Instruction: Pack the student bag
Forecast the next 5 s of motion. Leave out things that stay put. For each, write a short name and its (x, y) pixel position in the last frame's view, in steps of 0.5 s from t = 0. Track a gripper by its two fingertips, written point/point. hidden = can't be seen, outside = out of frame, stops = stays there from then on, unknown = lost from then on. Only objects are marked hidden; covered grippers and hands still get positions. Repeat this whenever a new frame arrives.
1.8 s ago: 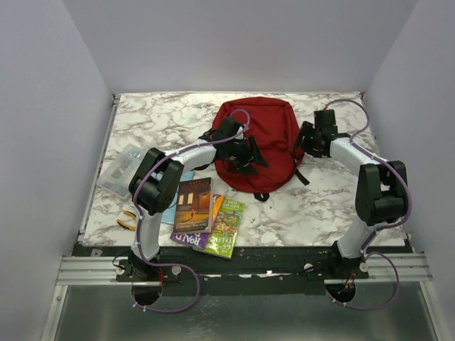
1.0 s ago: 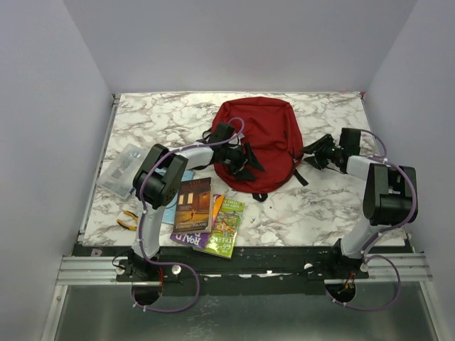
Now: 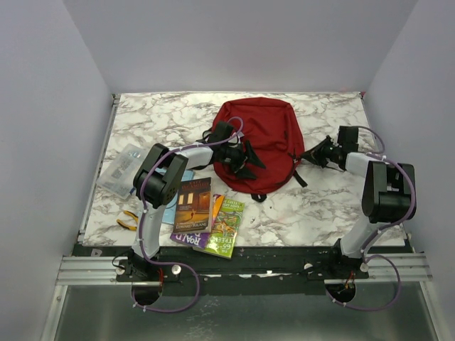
robot's left gripper: (257, 176)/(265, 167) (257, 176)/(265, 166) (259, 175)/(266, 165) (260, 171)/(268, 162) (257, 163)/(266, 156) (272, 172)/(285, 172) (274, 177)/(285, 178) (280, 179)/(283, 180) (282, 180)/(282, 180) (287, 178)/(287, 178) (262, 175)/(262, 175)
robot's right gripper: (301, 156)/(301, 156) (302, 163)/(302, 163) (298, 160)/(298, 160) (276, 177)/(276, 177) (276, 178)/(283, 181) (301, 168)/(311, 175) (295, 179)/(305, 186) (288, 182)/(297, 190) (284, 174)/(290, 185) (286, 175)/(286, 175) (309, 154)/(311, 160)

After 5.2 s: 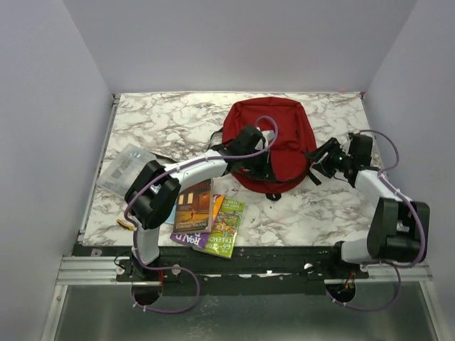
red backpack: (269, 145) (272, 146) (272, 146) (271, 145) (270, 145) (269, 146) (269, 149) (269, 150) (270, 151) (263, 150) (255, 149)
robot's left gripper: (276, 180)/(276, 180) (284, 185)/(284, 185) (251, 176)/(251, 176) (230, 162)/(230, 162) (231, 159)/(232, 159) (231, 157)/(243, 153) (265, 171)/(281, 180) (259, 182)/(274, 190) (266, 179)/(266, 179) (261, 128)/(261, 128) (272, 127)/(272, 127)
robot's right gripper: (306, 157)/(313, 166) (290, 183)/(292, 189) (288, 183)/(288, 183) (289, 183)/(289, 183) (287, 183)/(288, 185) (281, 190)/(286, 193) (279, 194)/(285, 199) (280, 195)/(288, 201) (281, 197)/(286, 202) (280, 197)/(280, 197) (283, 188)/(283, 188)

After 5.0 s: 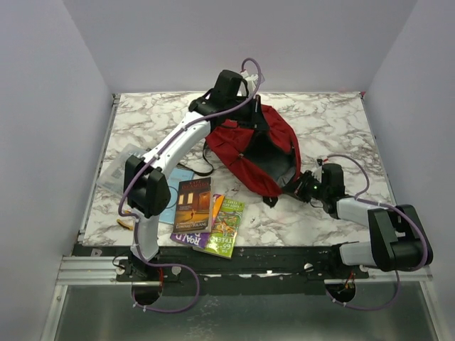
brown Edward Tulane book: (193, 205) (193, 205) (193, 205) (193, 205) (193, 205) (194, 205) (196, 203) (198, 201) (232, 183) (261, 166) (255, 163)
robot's left gripper: (269, 128)/(269, 128) (282, 125)/(282, 125) (237, 135)/(252, 132) (190, 132)/(212, 135) (175, 127)/(199, 130) (177, 127)/(201, 129) (176, 127)/(199, 127) (184, 131)/(203, 130) (189, 129)/(206, 129) (232, 150)/(242, 148) (247, 156)/(250, 155)
robot's right gripper: (282, 189)/(282, 189) (284, 185)/(284, 185) (276, 177)/(277, 177) (281, 186)/(291, 190) (226, 185)/(238, 187) (202, 178)/(216, 182) (200, 183)/(214, 187) (204, 180)/(204, 180) (245, 139)/(246, 139) (278, 139)/(278, 139) (275, 135)/(275, 136)

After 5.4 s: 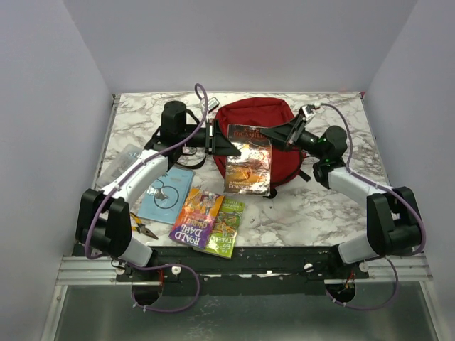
brown Edward Tulane book: (249, 160) (229, 143) (209, 128) (205, 126) (245, 135) (291, 146) (330, 156) (335, 158) (337, 162) (323, 172) (289, 179)
robot's left gripper: (240, 152)/(241, 152) (208, 128)/(208, 127) (198, 126)/(197, 125) (194, 124)/(194, 124) (201, 128)/(200, 122) (244, 153)/(254, 152) (263, 171)/(277, 184) (275, 172)/(285, 181) (281, 175)/(286, 179) (280, 166)/(280, 166) (283, 149)/(283, 149)
robot's right gripper: (261, 132)/(260, 136) (233, 160)/(232, 170) (218, 156)/(215, 163) (215, 148)/(215, 148) (248, 135)/(248, 135) (321, 158)/(322, 159) (326, 168)/(327, 169) (334, 170)/(335, 171) (333, 174)/(334, 175) (330, 182)/(331, 183) (289, 197)/(289, 197)

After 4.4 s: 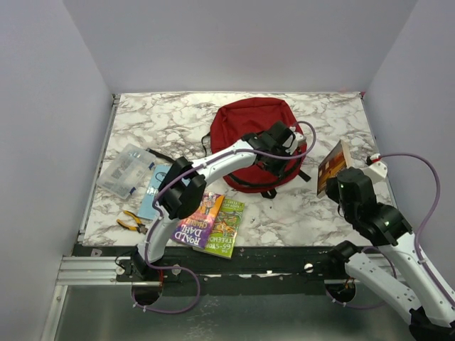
red backpack: (258, 144) (259, 148) (261, 154) (267, 165) (268, 166) (265, 162) (263, 159) stops
brown Edward Tulane book: (334, 168) (291, 180) (280, 176) (278, 168) hidden hidden hidden hidden (269, 157) hidden hidden
robot's left gripper: (281, 175)/(281, 175) (282, 147)/(282, 147) (286, 151)/(286, 151) (290, 147)/(290, 147) (290, 147)/(290, 147) (290, 150)/(290, 150) (287, 147)/(287, 147) (280, 147)/(280, 147) (278, 146)/(278, 146) (280, 149)/(280, 149) (275, 151)/(283, 153)
robot's right gripper: (331, 180)/(332, 181) (299, 192)/(300, 192) (284, 184)/(284, 185) (280, 173)/(280, 174) (274, 165)/(274, 166) (266, 159)/(269, 166) (252, 164)/(257, 169) (257, 173)/(270, 179) (268, 182)/(286, 186) (277, 179)/(294, 186) (285, 175)/(301, 186)

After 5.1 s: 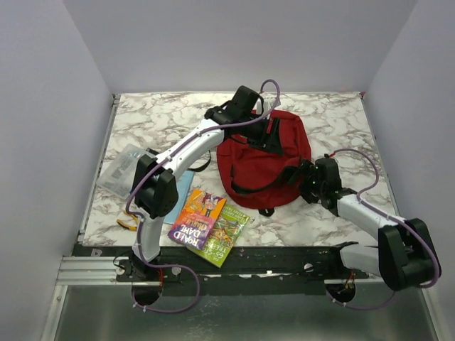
purple and orange Roald Dahl book: (197, 219) (197, 219) (197, 219) (197, 219) (197, 219) (197, 219) (218, 194) (244, 172) (260, 162) stops
robot's left gripper: (271, 151)/(282, 153) (235, 140)/(253, 146) (213, 126)/(236, 132) (207, 124)/(231, 130) (208, 125)/(232, 131) (210, 126)/(234, 131) (211, 126)/(235, 132) (230, 132)/(249, 139) (239, 134)/(254, 142) (255, 143)/(255, 153) (255, 150)/(254, 154)
robot's right gripper: (286, 178)/(302, 189) (297, 172)/(314, 182) (284, 166)/(300, 173) (212, 223)/(227, 230) (210, 213)/(218, 221) (211, 215)/(211, 215) (222, 195)/(222, 195) (283, 148)/(283, 148) (272, 152)/(272, 152) (271, 155)/(271, 154) (278, 148)/(278, 148)

